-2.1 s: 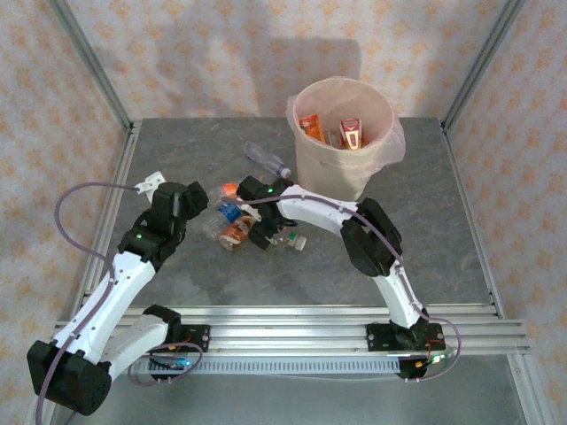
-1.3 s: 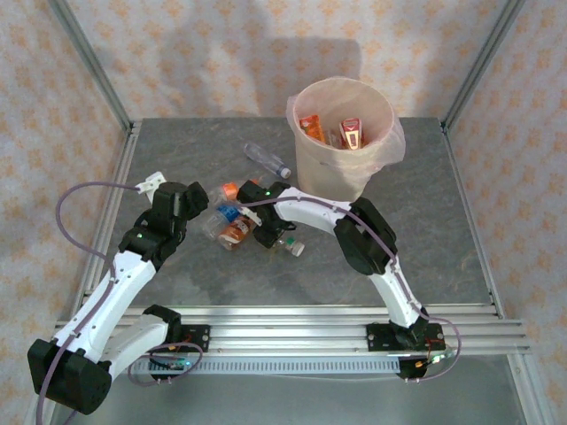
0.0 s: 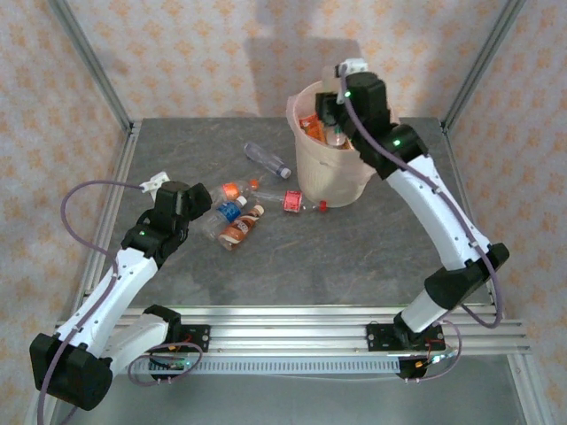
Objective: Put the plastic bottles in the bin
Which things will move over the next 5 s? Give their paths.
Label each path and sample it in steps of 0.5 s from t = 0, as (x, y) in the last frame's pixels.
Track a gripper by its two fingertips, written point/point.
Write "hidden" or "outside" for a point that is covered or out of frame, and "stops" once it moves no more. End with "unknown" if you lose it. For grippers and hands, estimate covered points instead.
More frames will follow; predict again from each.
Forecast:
clear bottle with green band: (333, 108) (352, 120) (351, 132) (351, 138) stops
left gripper: (188, 191)/(209, 200) (190, 191)/(212, 200) (192, 191)/(214, 200) (193, 191)/(214, 200) (193, 191)/(214, 199) (196, 188)/(218, 197) (208, 199)/(230, 207) (224, 218)/(246, 228) (233, 225)/(255, 236) (234, 229)/(256, 240) (237, 233)/(258, 242)
right gripper: (322, 112)/(344, 108) (341, 96)/(361, 97) (342, 118)/(363, 120) (342, 129)/(363, 131) (338, 129)/(367, 131) (339, 118)/(369, 121) (350, 133)/(377, 139) (366, 165)/(389, 171) (373, 173)/(396, 178) (379, 179)/(401, 184) (380, 181)/(402, 185)

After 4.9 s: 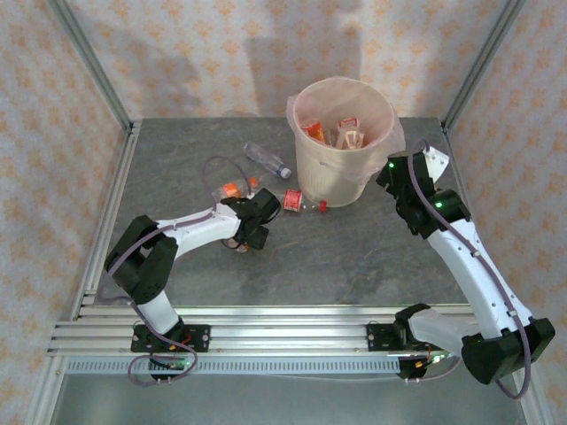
brown-label tea bottle: (247, 228) (250, 227) (253, 210) (294, 151) (335, 93) (350, 105) (349, 126) (345, 134) stops
left gripper: (237, 232)/(258, 243) (241, 235)/(259, 241) (245, 226)/(264, 231) (284, 167)/(305, 172) (324, 108)/(346, 112) (338, 121)/(359, 126) (339, 122)/(368, 132) (311, 105)/(346, 114) (268, 78)/(307, 81) (227, 113)/(263, 118) (187, 147)/(220, 155)
right gripper: (380, 181)/(402, 185) (380, 182)/(402, 186) (380, 182)/(402, 188) (382, 181)/(405, 187) (384, 180)/(408, 186) (387, 180)/(410, 186) (388, 181)/(411, 186) (383, 180)/(406, 185) (374, 178)/(398, 182) (359, 157)/(380, 155) (345, 135)/(363, 128)

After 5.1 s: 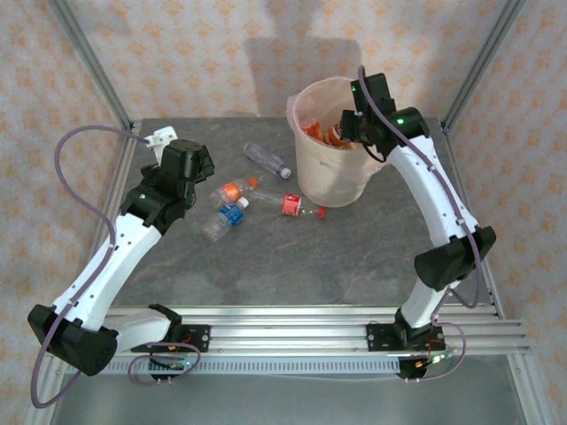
blue-label water bottle: (225, 220) (225, 220) (225, 220) (225, 220) (225, 220) (226, 220) (229, 221) (232, 220) (235, 212) (242, 194) (262, 181)
left gripper: (179, 154)/(211, 163) (180, 157)/(211, 166) (185, 166)/(213, 176) (200, 184)/(226, 193) (214, 202)/(238, 209) (220, 213)/(244, 219) (222, 219)/(244, 225) (224, 222)/(245, 228) (225, 216)/(245, 220) (231, 203)/(251, 206) (248, 190)/(272, 196)
right gripper: (342, 131)/(360, 122) (335, 135)/(353, 126) (331, 115)/(349, 106) (320, 128)/(338, 116) (309, 141)/(328, 126) (306, 146)/(326, 130) (307, 147)/(327, 131) (309, 147)/(328, 131) (312, 147)/(331, 131) (316, 146)/(332, 125) (305, 145)/(321, 123)

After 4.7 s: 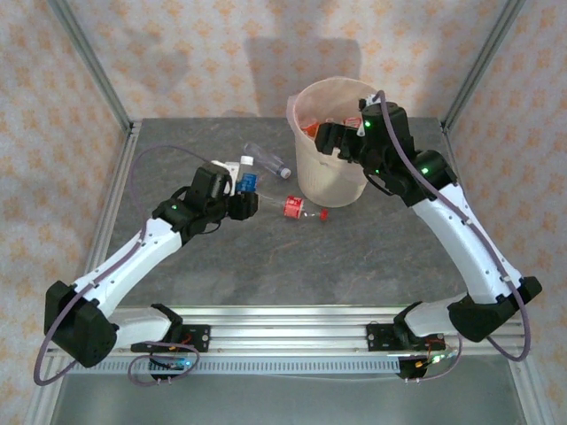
blue-label water bottle: (245, 184) (273, 179) (287, 168) (300, 154) (314, 140) (329, 121) (345, 101) (348, 103) (348, 109) stops
left gripper: (235, 197)/(255, 200) (257, 185)/(283, 194) (259, 180)/(287, 192) (259, 175)/(287, 190) (259, 171)/(288, 188) (251, 175)/(281, 187) (244, 180)/(274, 187) (240, 181)/(270, 187) (237, 182)/(266, 187) (231, 181)/(258, 186) (224, 179)/(246, 188)
right gripper: (318, 145)/(331, 122) (296, 144)/(314, 123) (301, 136)/(318, 119) (310, 126)/(325, 113) (319, 116)/(332, 108) (334, 100)/(346, 96) (349, 85)/(360, 83) (352, 87)/(366, 83) (352, 95)/(369, 87) (358, 106)/(377, 93) (371, 123)/(389, 107)

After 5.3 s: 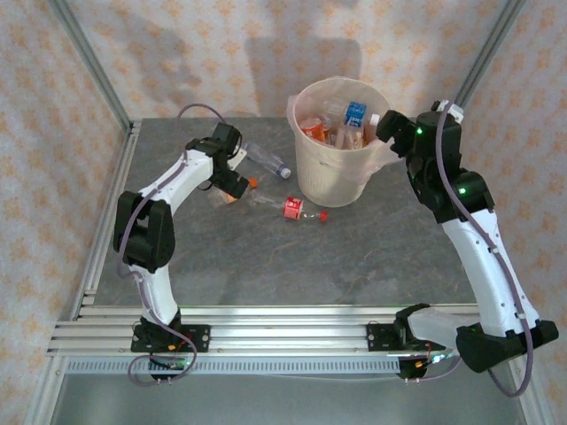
orange-label bottle: (231, 193) (231, 193) (228, 189) (227, 185) (237, 180) (253, 173) (270, 165) (278, 167) (284, 166) (310, 148) (349, 109)
left gripper: (221, 179)/(243, 192) (221, 182)/(241, 196) (219, 184)/(236, 198) (217, 184)/(233, 196) (225, 182)/(242, 193) (239, 178)/(258, 189) (253, 174)/(275, 186) (261, 176)/(284, 188) (260, 176)/(284, 188) (250, 170)/(280, 185) (235, 170)/(268, 179)
right gripper: (378, 133)/(395, 117) (378, 137)/(395, 121) (379, 139)/(396, 124) (378, 142)/(395, 126) (361, 141)/(378, 125) (333, 138)/(352, 123) (306, 136)/(325, 120) (286, 140)/(304, 124) (287, 141)/(299, 132) (321, 128)/(331, 116) (366, 101)/(375, 87)

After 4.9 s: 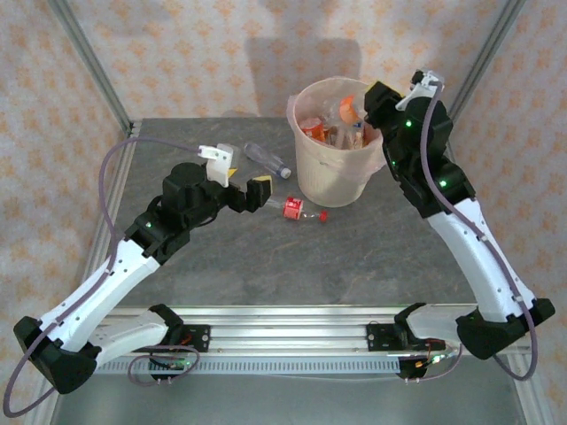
orange-label bottle: (347, 110) (356, 108) (352, 124) (361, 137) stops
left gripper: (235, 170)/(268, 180) (234, 169)/(268, 178) (237, 171)/(270, 179) (239, 171)/(272, 180) (239, 172)/(271, 179) (236, 160)/(264, 165) (252, 153)/(274, 145) (254, 165)/(279, 146) (254, 172)/(280, 152) (257, 169)/(274, 156) (252, 163)/(268, 149)
right gripper: (365, 103)/(374, 89) (369, 93)/(377, 83) (360, 97)/(380, 88) (358, 104)/(382, 96) (353, 103)/(378, 96) (353, 113)/(377, 103) (358, 128)/(381, 115) (363, 135)/(385, 121) (366, 138)/(387, 124) stops

